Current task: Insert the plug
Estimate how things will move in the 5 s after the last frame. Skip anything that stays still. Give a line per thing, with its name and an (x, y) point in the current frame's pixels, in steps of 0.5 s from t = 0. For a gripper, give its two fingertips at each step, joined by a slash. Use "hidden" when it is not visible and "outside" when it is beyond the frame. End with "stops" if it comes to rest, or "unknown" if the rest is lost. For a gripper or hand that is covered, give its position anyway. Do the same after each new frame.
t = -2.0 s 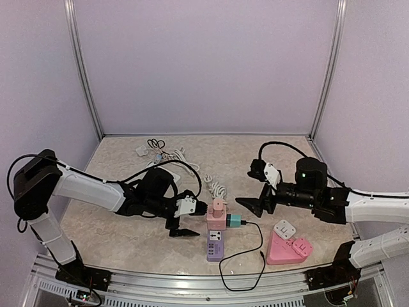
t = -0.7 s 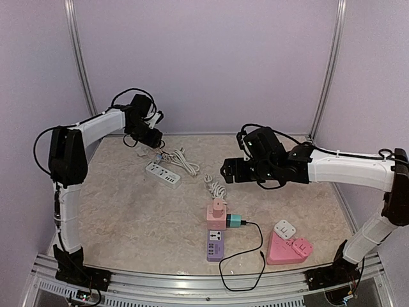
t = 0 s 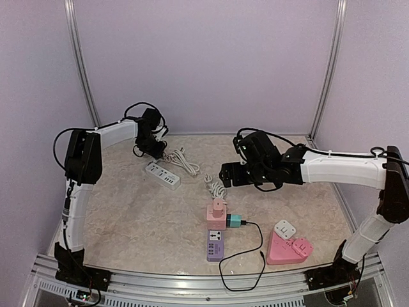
white charger with pale pink cable: (142, 151) hidden hidden (169, 159) (169, 176) (176, 167) (179, 162) (181, 162) hidden hidden hidden
blue charger with black cable: (158, 159) hidden hidden (150, 139) (159, 156) (165, 152) (168, 147) (157, 157) (144, 187) (146, 200) (146, 204)
robot's left gripper: (151, 152)/(161, 157) (154, 162)/(158, 165) (150, 155)/(154, 158) (157, 139)/(159, 143) (166, 157)/(168, 161) (172, 152)/(174, 155) (174, 146)/(177, 148) (157, 152)/(160, 153) (141, 183)/(146, 182) (129, 178)/(137, 181) (132, 174)/(137, 185)
robot's right gripper: (220, 176)/(243, 173) (221, 178)/(244, 175) (221, 167)/(244, 162) (201, 157)/(219, 148) (177, 180)/(196, 170) (173, 175)/(195, 169) (174, 163)/(184, 161) (173, 169)/(178, 167) (155, 203)/(160, 201) (158, 210)/(163, 207) (155, 176)/(160, 173)

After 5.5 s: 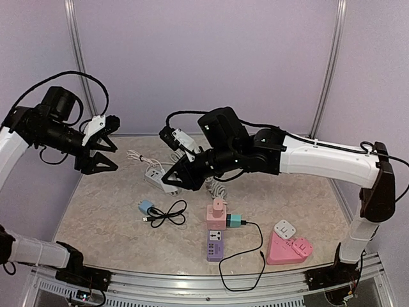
white charger with pale pink cable: (170, 185) (179, 178) (186, 178) (185, 175) (183, 166) (181, 167) (183, 185) (177, 202) (186, 199) (210, 180) (191, 205)
robot's left gripper: (116, 150)/(117, 169) (137, 180)/(132, 211) (180, 168)/(181, 188) (180, 175)/(180, 181) (177, 163)/(178, 171) (176, 162)/(176, 170) (144, 177)/(139, 214) (137, 191)/(127, 219) (124, 172)/(118, 206) (123, 197)/(114, 226) (147, 162)/(142, 203)
robot's right gripper: (164, 180)/(168, 175) (179, 178)/(181, 171) (185, 180)/(186, 171) (184, 190)/(190, 160) (189, 182)/(196, 160) (186, 177)/(188, 168) (193, 185)/(196, 179) (177, 211)/(180, 206) (188, 207)/(191, 202) (213, 183)/(216, 178) (199, 212)/(202, 205)

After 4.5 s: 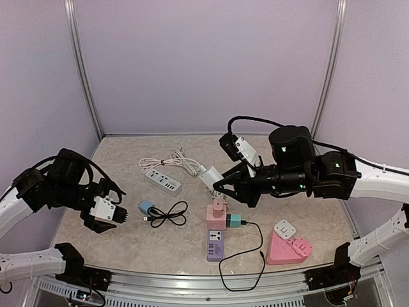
white charger with pale pink cable: (212, 178) (190, 205) (172, 203) (170, 185) (174, 171) (176, 180) (179, 189) (181, 195) (177, 198) (165, 201) (146, 198)
robot's left gripper: (125, 194)/(116, 225) (159, 179)/(153, 216) (169, 190)/(168, 214) (168, 183)/(168, 193) (173, 166)/(173, 175) (175, 165)/(174, 174) (175, 167)/(173, 188) (174, 185)/(173, 209) (175, 192)/(175, 197) (155, 198)/(158, 202) (134, 191)/(137, 194)
robot's right gripper: (216, 185)/(220, 179) (193, 211)/(195, 203) (176, 211)/(178, 202) (183, 212)/(190, 187) (186, 179)/(199, 154) (181, 175)/(184, 164) (180, 182)/(182, 173) (188, 197)/(190, 188) (188, 199)/(190, 190) (216, 176)/(239, 168) (213, 188)/(244, 192)

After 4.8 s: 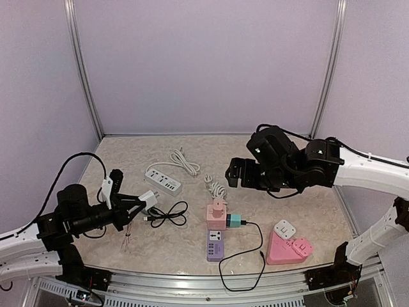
white charger with pale pink cable: (148, 200) (140, 192) (132, 184) (134, 185) (153, 204) (176, 213) (196, 216) (196, 217) (197, 217) (199, 217) (201, 217)
robot's left gripper: (140, 199)/(144, 202) (124, 183)/(127, 185) (125, 185)/(127, 187) (126, 186)/(129, 187) (144, 200)/(146, 203) (171, 218)/(173, 223) (191, 211)/(193, 216) (191, 212)/(192, 218) (191, 215)/(192, 220) (192, 214)/(193, 219) (195, 214)/(196, 220)
robot's right gripper: (226, 174)/(256, 179) (204, 203)/(236, 206) (205, 216)/(230, 217) (209, 217)/(227, 215) (211, 217)/(229, 212) (203, 213)/(231, 205) (225, 188)/(243, 187) (224, 192)/(239, 192) (221, 195)/(234, 195) (218, 199)/(230, 200) (217, 203)/(230, 205)

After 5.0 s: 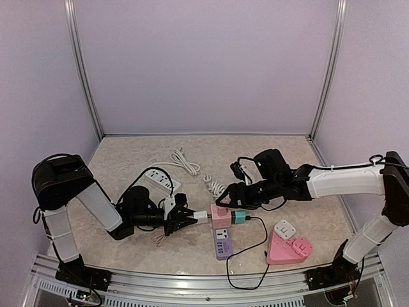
white charger with pale pink cable: (201, 217) (204, 217) (209, 217) (213, 217) (218, 213) (223, 208) (225, 206) (227, 209) (229, 212) stops
pink cube socket: (221, 216) (223, 216) (227, 213) (231, 212) (234, 208) (238, 204) (240, 203) (242, 207) (244, 211) stops
purple power strip: (222, 237) (227, 235) (236, 231) (237, 232) (240, 228) (245, 222) (246, 221) (247, 226) (248, 231) stops
teal charger with black cable: (238, 217) (241, 215) (243, 209) hidden hidden hidden hidden hidden hidden hidden hidden
robot's left gripper: (195, 214)/(196, 220) (198, 214)/(199, 220) (204, 214)/(205, 220) (206, 214)/(210, 220) (212, 211)/(215, 216) (216, 207)/(219, 212) (219, 203)/(223, 208) (222, 202)/(225, 207) (224, 209)/(226, 215) stops
robot's right gripper: (217, 203)/(230, 205) (217, 204)/(230, 205) (219, 198)/(231, 201) (224, 197)/(237, 203) (227, 194)/(240, 200) (228, 191)/(242, 195) (232, 188)/(245, 192) (234, 188)/(248, 193) (238, 202)/(254, 203) (237, 208)/(253, 206) (236, 208)/(252, 205)

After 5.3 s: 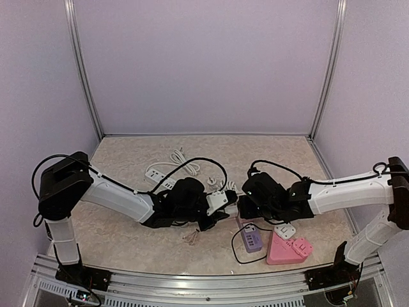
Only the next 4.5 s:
white charger with pale pink cable: (231, 212) (234, 210) (238, 214) (242, 221) (244, 220) (245, 220) (245, 221) (245, 220) (243, 219) (240, 216)
pink cube socket: (247, 212) (250, 210) (254, 214) hidden (263, 220) (263, 220) (263, 219) (263, 219) (260, 219) (258, 215)
purple power strip: (250, 230) (253, 228) (257, 232) (263, 240) (263, 241) (263, 241) (263, 241) (263, 241) (261, 240) (258, 236)
robot's left gripper: (226, 209)/(228, 215) (230, 208)/(232, 214) (233, 210)/(235, 216) (238, 216)/(239, 223) (241, 215)/(242, 222) (242, 215)/(243, 221) (240, 217)/(241, 223) (239, 217)/(241, 223) (237, 216)/(239, 223) (235, 214)/(236, 220)
robot's right gripper: (237, 207)/(253, 205) (239, 206)/(255, 204) (244, 208)/(260, 206) (244, 221)/(268, 212) (250, 216)/(270, 207) (255, 208)/(262, 182) (276, 230)/(271, 202) (269, 230)/(264, 206) (264, 227)/(261, 210) (259, 224)/(257, 209)

